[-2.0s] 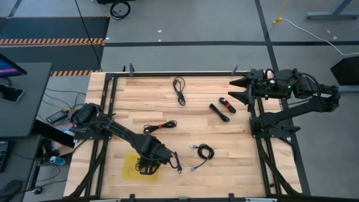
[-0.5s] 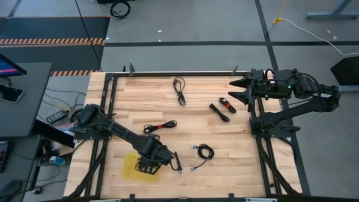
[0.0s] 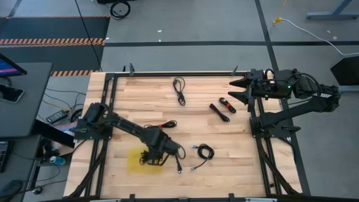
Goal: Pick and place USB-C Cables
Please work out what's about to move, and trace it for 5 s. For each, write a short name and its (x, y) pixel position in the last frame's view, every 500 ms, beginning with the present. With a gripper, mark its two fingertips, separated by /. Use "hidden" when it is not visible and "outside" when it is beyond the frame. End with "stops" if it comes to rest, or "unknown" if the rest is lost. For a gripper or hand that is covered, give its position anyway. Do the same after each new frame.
yellow plastic container: (145, 161) (167, 143) (185, 127) (184, 122) (180, 125) (182, 127) stops
loosely bundled black cable: (149, 160) (164, 144) (183, 130) (181, 127) (175, 130) (176, 131) stops
long black cable bundle with red tie: (160, 127) (160, 127) (160, 127) (152, 127) (147, 127) stops
robot's left gripper: (155, 148)/(155, 149) (174, 130)/(174, 131) (193, 105)/(193, 105) (192, 113)/(192, 113) (191, 114)/(191, 114) (191, 117)/(191, 117) (192, 117)/(192, 117) (192, 116)/(192, 118) (198, 105)/(199, 109) (165, 94)/(167, 98) (149, 94)/(152, 99)
robot's right gripper: (228, 93)/(229, 84) (228, 93)/(229, 84) (228, 93)/(229, 84) (228, 92)/(229, 83) (228, 92)/(229, 83) (228, 92)/(229, 83) (228, 92)/(229, 83) (228, 92)/(229, 83) (228, 94)/(230, 85) (228, 104)/(232, 96) (219, 112)/(224, 104)

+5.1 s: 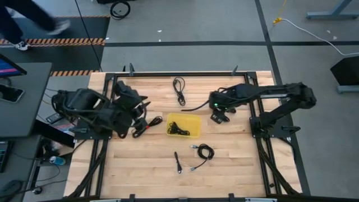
tightly bundled black cable: (219, 113) (219, 113) (219, 113) (212, 112) (199, 112) (191, 113) (188, 116) (186, 119) stops
robot's left gripper: (147, 97)/(150, 102) (144, 106)/(147, 111) stops
robot's right gripper: (215, 113)/(220, 105) (212, 113)/(216, 106) (217, 121)/(222, 115) (221, 118)/(222, 117) (206, 111)/(207, 109) (187, 123)/(188, 121) (188, 128)/(188, 126) (189, 130)/(189, 128) (187, 128)/(187, 122) (201, 114)/(202, 109) (216, 99)/(220, 96)

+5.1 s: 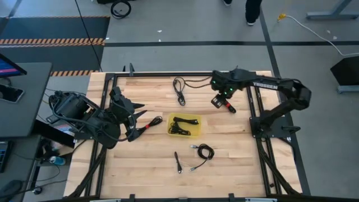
short black cable bundle with red tie: (228, 105) (228, 105) (227, 106) (226, 105) (216, 103) (195, 104) (189, 118) (185, 121) (183, 120) (183, 119) (185, 122)
robot's right gripper: (219, 101)/(222, 98) (225, 108)/(230, 104) (223, 110)/(229, 105) (225, 109)/(226, 108) (213, 101)/(214, 99) (195, 107)/(195, 105) (192, 125)/(192, 123) (186, 125)/(186, 123) (184, 123)/(184, 121) (184, 122)/(184, 120) (188, 126)/(188, 124)

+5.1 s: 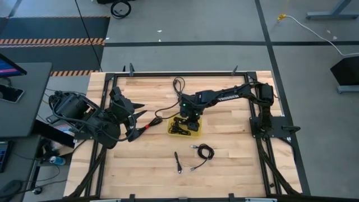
robot's right gripper: (188, 126)/(188, 124) (187, 126)/(187, 125) (187, 127)/(187, 125) (187, 127)/(187, 124) (185, 128)/(185, 125) (188, 128)/(188, 126) (187, 129)/(187, 123) (179, 131)/(178, 125) (176, 139)/(174, 133) (199, 152)/(199, 145) (202, 163)/(203, 155)

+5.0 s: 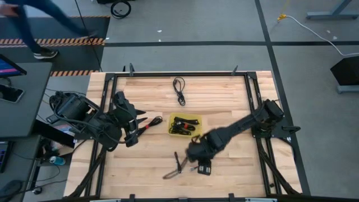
coiled black cable with silver plugs: (204, 154) (204, 154) (204, 154) (204, 154) (204, 154) (204, 154) (204, 154) (204, 153) (203, 154) (195, 155) (186, 125)
robot's right gripper: (203, 164)/(204, 156) (220, 173)/(222, 166) (218, 165)/(220, 158) (207, 162)/(209, 155) (204, 157)/(205, 150) (201, 156)/(203, 149) (201, 159)/(205, 151) (203, 164)/(206, 157) (205, 161)/(206, 160) (192, 160)/(192, 159) (188, 130)/(188, 129)

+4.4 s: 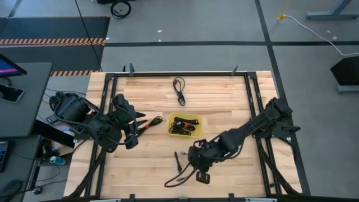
coiled black cable with silver plugs: (196, 161) (188, 131) (189, 125) (190, 127) (191, 128) (192, 128) (190, 130) (189, 130) (193, 132) stops
robot's left gripper: (145, 115)/(147, 120) (145, 115)/(147, 120) (145, 115)/(147, 120) (145, 115)/(147, 120) (145, 115)/(147, 120) (145, 115)/(147, 120) (145, 115)/(147, 120) (145, 115)/(147, 120) (145, 115)/(147, 120) (145, 115)/(147, 120) (149, 127)/(151, 132)
robot's right gripper: (194, 167)/(194, 166) (187, 134)/(187, 133) (193, 133)/(193, 133) (189, 135)/(189, 134) (193, 138)/(193, 137) (193, 138)/(193, 137) (187, 139)/(188, 135) (191, 136)/(192, 131) (196, 138)/(197, 133) (192, 139)/(193, 134) (187, 128)/(188, 123)

